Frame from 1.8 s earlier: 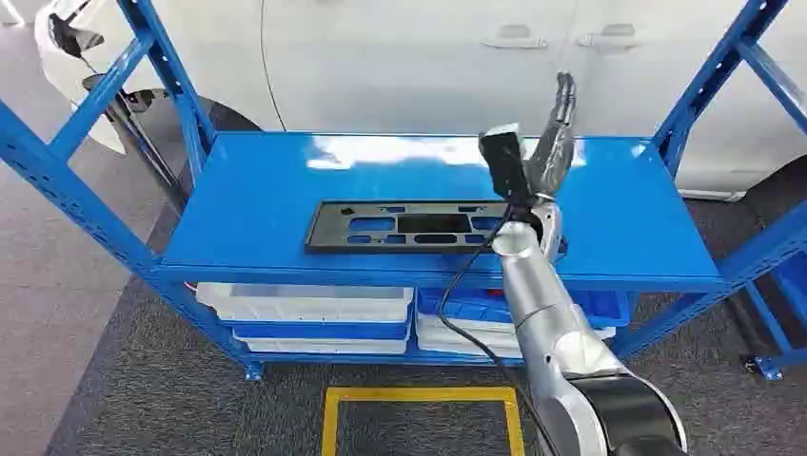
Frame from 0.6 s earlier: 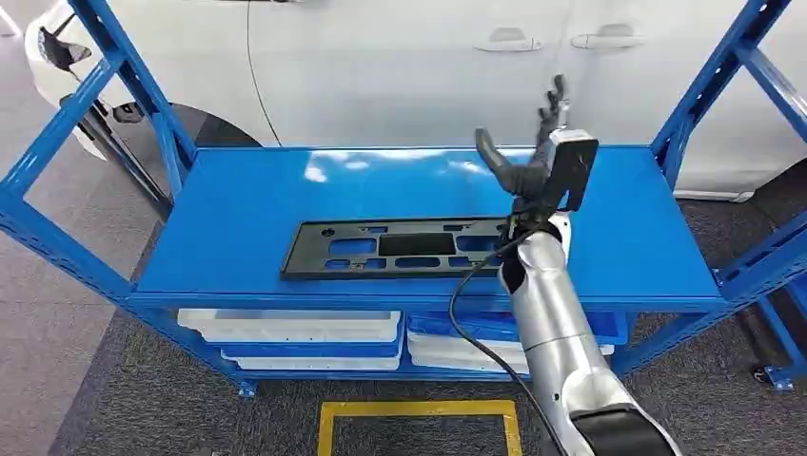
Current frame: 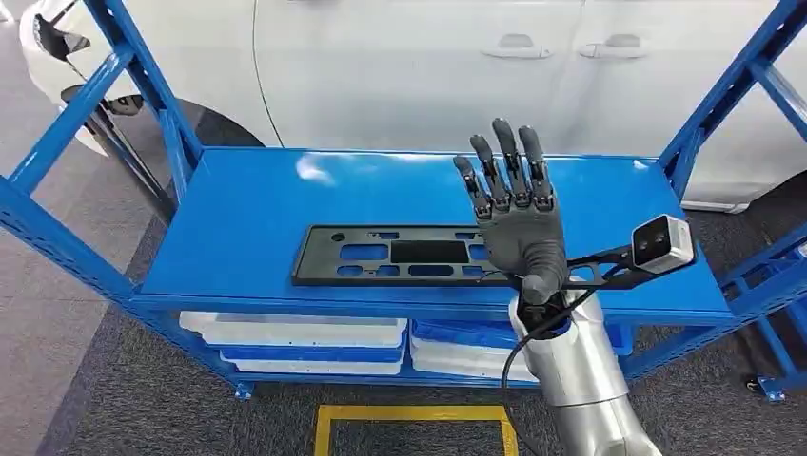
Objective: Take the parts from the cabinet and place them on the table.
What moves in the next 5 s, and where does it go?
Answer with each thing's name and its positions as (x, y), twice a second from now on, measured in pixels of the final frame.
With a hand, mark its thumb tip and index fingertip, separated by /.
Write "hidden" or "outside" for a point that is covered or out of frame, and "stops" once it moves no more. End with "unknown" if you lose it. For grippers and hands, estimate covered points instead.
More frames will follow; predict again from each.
black license plate holder: (427, 256) (420, 258) (413, 261) (413, 262) (418, 262) (417, 262) (412, 261) (409, 260) (416, 261) (409, 254) (422, 238)
right robot hand: (537, 285)/(527, 129) (492, 314)/(480, 190) (447, 344)/(434, 251) (424, 356)/(411, 286) (424, 341)/(410, 278) (409, 320)/(388, 260) (397, 303)/(371, 249) (386, 296)/(358, 248) (363, 292)/(333, 252) (334, 286)/(310, 271) (346, 268)/(320, 252)

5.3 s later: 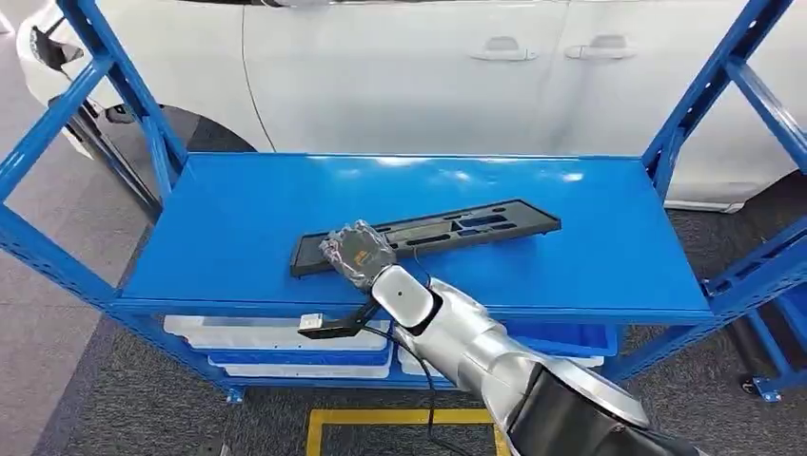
black license plate holder: (425, 237) (431, 232) (435, 254) (472, 297) (523, 367) (548, 363) (545, 363) (551, 367) (557, 371) (564, 364) (561, 361)
right robot hand: (349, 265)/(323, 248) (354, 249)/(329, 228) (484, 184)/(485, 174) (524, 223)/(526, 201) (564, 317)/(590, 238) (568, 306)/(597, 215) (557, 304)/(576, 215) (561, 313)/(573, 232) (569, 326)/(578, 256) (574, 318)/(583, 250) (569, 313)/(576, 248)

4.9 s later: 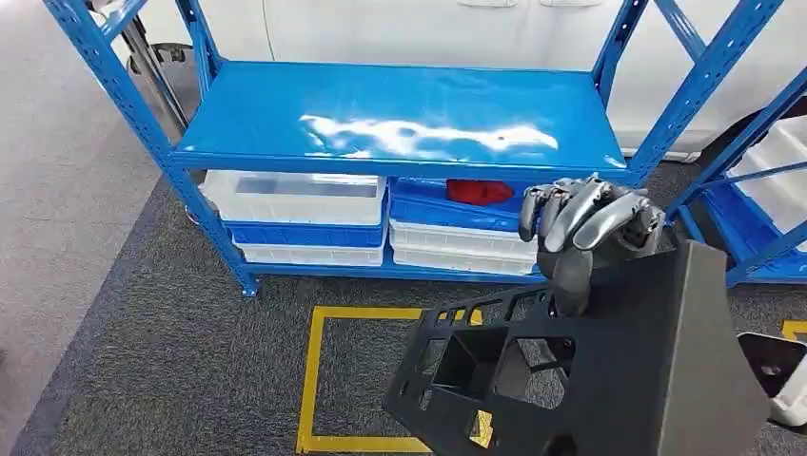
black license plate holder: (560, 359) (564, 367) (557, 369) (578, 364) (587, 365) (595, 373) (603, 382) (602, 384) (605, 380) (621, 371) (637, 362)
right robot hand: (570, 311)/(577, 244) (566, 322)/(570, 262) (577, 322)/(584, 261) (606, 308)/(624, 241) (633, 313)/(662, 245) (649, 325)/(693, 257) (663, 338)/(723, 271) (643, 333)/(689, 267) (637, 321)/(672, 253) (664, 305)/(704, 230) (691, 290)/(735, 208)

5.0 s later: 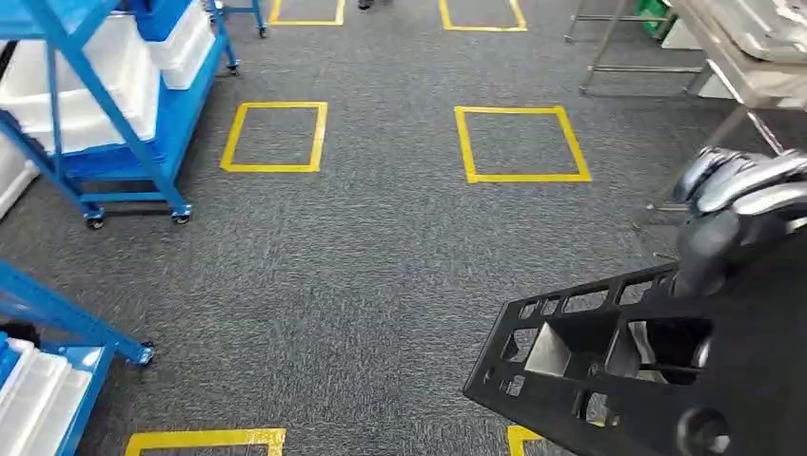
black license plate holder: (637, 362) (610, 377) (603, 389) (600, 378) (598, 367) (596, 359) (596, 350) (593, 343) (591, 337) (585, 337) (585, 342)
right robot hand: (691, 290)/(735, 208) (638, 322)/(658, 254) (633, 334)/(653, 265) (628, 320)/(648, 248) (623, 305)/(643, 231) (622, 296)/(643, 218) (619, 286)/(637, 207) (614, 277)/(632, 197) (612, 271)/(630, 187) (606, 271)/(622, 188) (605, 276)/(621, 196)

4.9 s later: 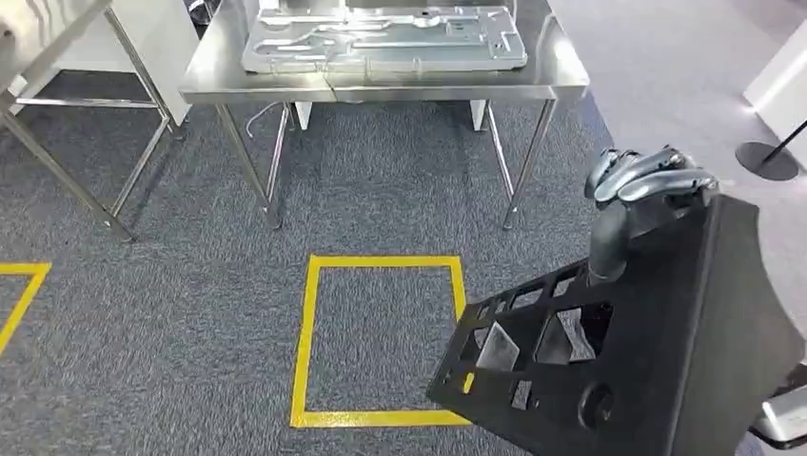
black license plate holder: (585, 340) (584, 348) (586, 346) (587, 345) (582, 322) (546, 215) (511, 107) (489, 126) (492, 132) (525, 107) (552, 91)
right robot hand: (604, 275)/(620, 194) (608, 282)/(625, 203) (611, 283)/(631, 202) (615, 283)/(636, 202) (615, 259)/(638, 183) (599, 137)/(625, 92) (583, 15)/(612, 0) (545, 30)/(580, 0) (547, 40)/(580, 0) (586, 19)/(612, 0) outside

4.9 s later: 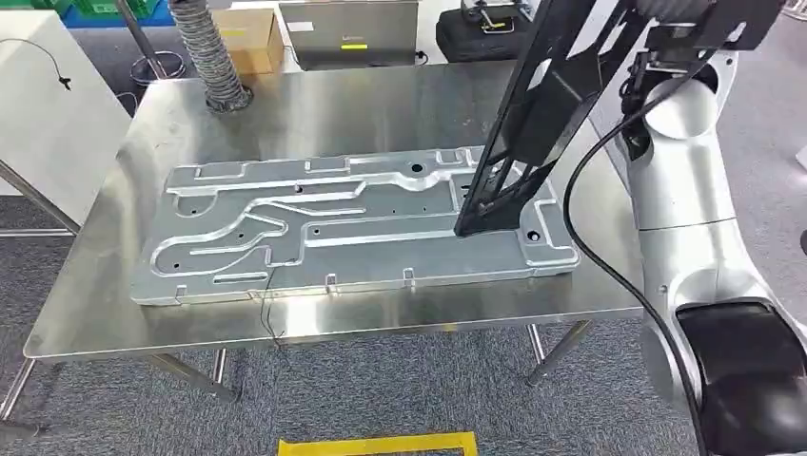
black license plate holder: (555, 91) (540, 93) (517, 107) (487, 122) (478, 132) (454, 176) (425, 220) (438, 222) (432, 224) (423, 204) (413, 178)
right robot hand: outside outside (507, 25)/(536, 0) (490, 20)/(521, 0) (478, 35)/(500, 10) (463, 70)/(463, 37) (467, 96)/(446, 56) (529, 29)/(544, 11) (691, 157)/(757, 125) (727, 260)/(801, 224) (724, 343)/(797, 310)

